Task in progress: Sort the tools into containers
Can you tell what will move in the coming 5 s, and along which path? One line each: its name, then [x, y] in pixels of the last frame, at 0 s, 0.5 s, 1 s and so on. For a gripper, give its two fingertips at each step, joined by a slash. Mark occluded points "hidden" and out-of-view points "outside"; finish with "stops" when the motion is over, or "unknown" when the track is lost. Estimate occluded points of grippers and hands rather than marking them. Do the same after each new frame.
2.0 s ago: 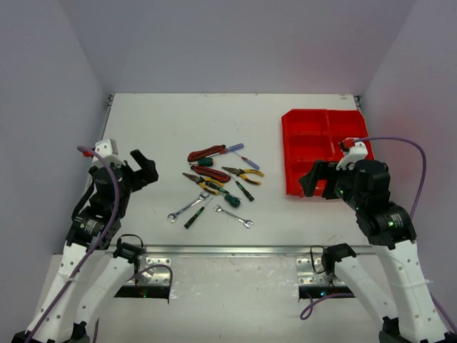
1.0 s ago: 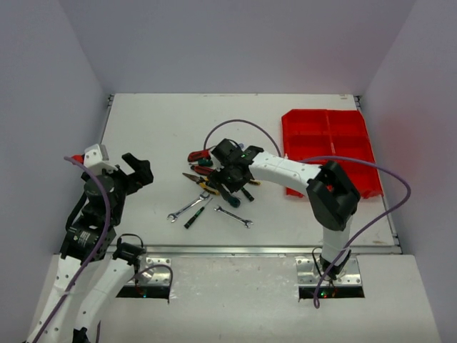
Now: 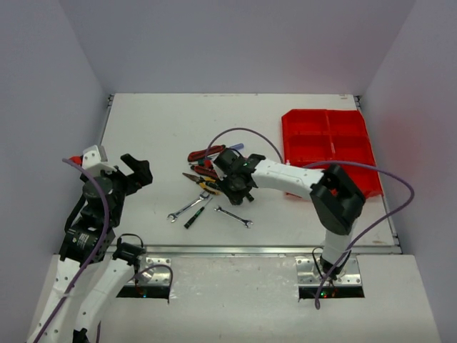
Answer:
stubby green screwdriver: [233, 199] hidden hidden hidden [336, 128] stops
stubby green screwdriver: [203, 162] [203, 162] [203, 162] [203, 162] [203, 162] [203, 162] hidden hidden hidden [213, 138] hidden
robot's right gripper: [233, 202]/[238, 197] [304, 128]/[312, 128] [343, 114]/[348, 118] [338, 115]/[350, 124] [301, 96]/[323, 106] [198, 160]/[209, 149] [204, 167]/[211, 157] [206, 164]/[211, 158] [208, 163]/[212, 158] [267, 103]/[274, 101] [349, 117]/[355, 121]

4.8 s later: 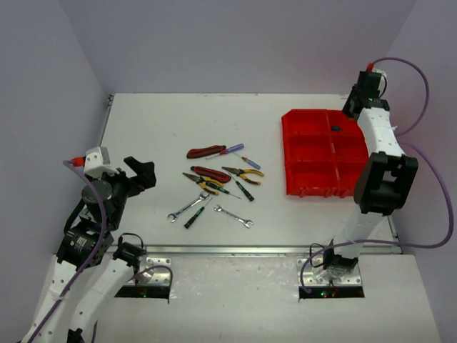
small blue screwdriver: [248, 161] [248, 161] [248, 161] [248, 161] [248, 161] [249, 160] [293, 141] [339, 130] [346, 142] [346, 148] [347, 153]
robot's right gripper: [348, 111]/[355, 113] [340, 122]/[346, 126] [328, 112]/[346, 125] [247, 131]/[271, 128] [246, 156]/[254, 152] [248, 163]/[253, 160] [260, 157]/[260, 157] [346, 129]/[347, 129] [346, 140]/[346, 140] [345, 142]/[348, 146] [336, 127]/[347, 140]

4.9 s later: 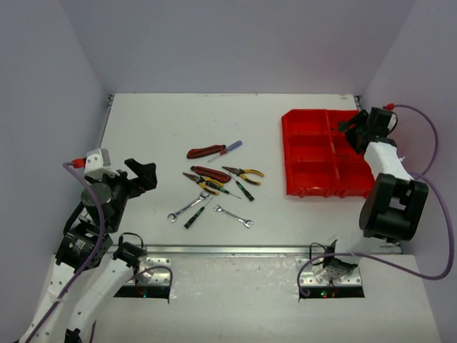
large blue screwdriver: [226, 150] [226, 150] [226, 150] [226, 149] [232, 151] [240, 150] [269, 138] [345, 133] [352, 142] [353, 143] [351, 147]
robot's right gripper: [338, 129]/[348, 141] [252, 130]/[275, 135] [228, 144]/[243, 147] [231, 143]/[244, 147] [232, 142]/[240, 145] [238, 149]/[241, 150] [271, 117]/[274, 118] [353, 124]/[356, 126] [360, 132]/[363, 134] [357, 133]/[360, 135] [348, 136]/[358, 144]

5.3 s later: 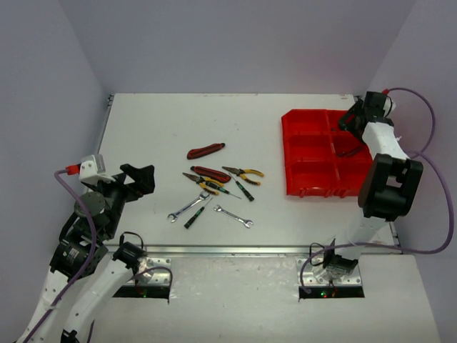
black-green precision screwdriver: [243, 189] [243, 189] [243, 189] [243, 189] [243, 189] [266, 164] [352, 165] [363, 160] [359, 171] [358, 180] [358, 180]
robot's right gripper: [342, 123]/[357, 136] [283, 119]/[307, 124] [244, 182]/[260, 175] [241, 190]/[251, 184] [245, 190]/[245, 190] [266, 166]/[266, 166] [357, 168]/[357, 168] [359, 162]/[359, 162] [355, 155]/[361, 165] [268, 156]/[287, 158] [221, 193]/[230, 184]

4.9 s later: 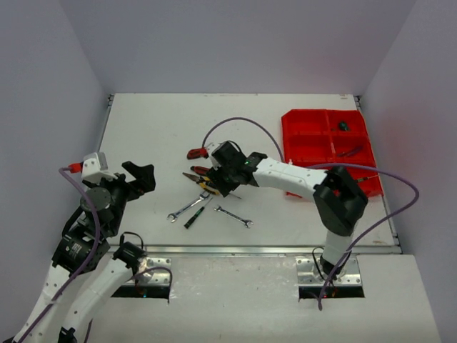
black-green precision screwdriver: [221, 189] [223, 189] [226, 181] hidden [371, 168] [366, 172] [361, 182] stops
black-green precision screwdriver: [197, 214] [197, 214] [197, 214] [197, 214] [197, 214] [197, 214] [197, 214] [197, 214] [197, 214] [201, 216] [205, 219]
robot's left gripper: [126, 174]/[152, 166] [126, 174]/[152, 166] [126, 174]/[152, 166] [126, 174]/[152, 166] [128, 173]/[154, 167] [129, 173]/[156, 167] [129, 173]/[156, 167] [131, 173]/[157, 166] [181, 202]/[205, 205] [194, 223]/[207, 228] [203, 226]/[205, 227]
robot's right gripper: [222, 190]/[232, 181] [224, 191]/[226, 188] [226, 187]/[226, 187] [355, 160]/[355, 160] [369, 169]/[369, 169] [362, 171]/[363, 173] [353, 159]/[360, 173] [258, 155]/[281, 155] [269, 200]/[291, 194] [273, 209]/[293, 200] [271, 212]/[289, 202]

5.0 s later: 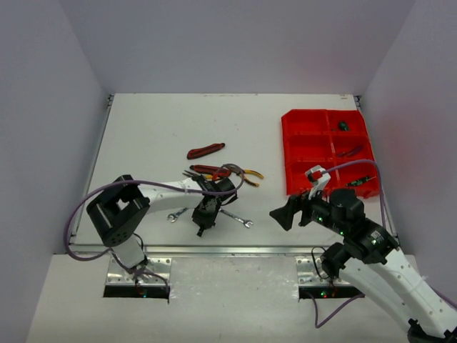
black-green precision screwdriver: [206, 219] [231, 213] [256, 206] [300, 180] [354, 177] [359, 165] [358, 170] [356, 178] hidden [356, 181] [356, 181]
robot's left gripper: [203, 226]/[205, 227] [241, 216]/[242, 217] [258, 218]/[259, 219] [222, 190]/[244, 198] [184, 191]/[209, 199] [185, 193]/[209, 202] [186, 193]/[210, 202] [185, 192]/[209, 201] [181, 192]/[208, 191] [191, 148]/[216, 152] [190, 146]/[208, 159]
robot's right gripper: [271, 212]/[289, 202] [253, 207]/[264, 200] [249, 202]/[250, 202] [290, 173]/[291, 173] [361, 172]/[362, 173] [366, 160]/[367, 160] [365, 165]/[366, 165] [353, 166]/[366, 181] [294, 135]/[319, 142] [272, 196]/[293, 191] [274, 211]/[292, 202]

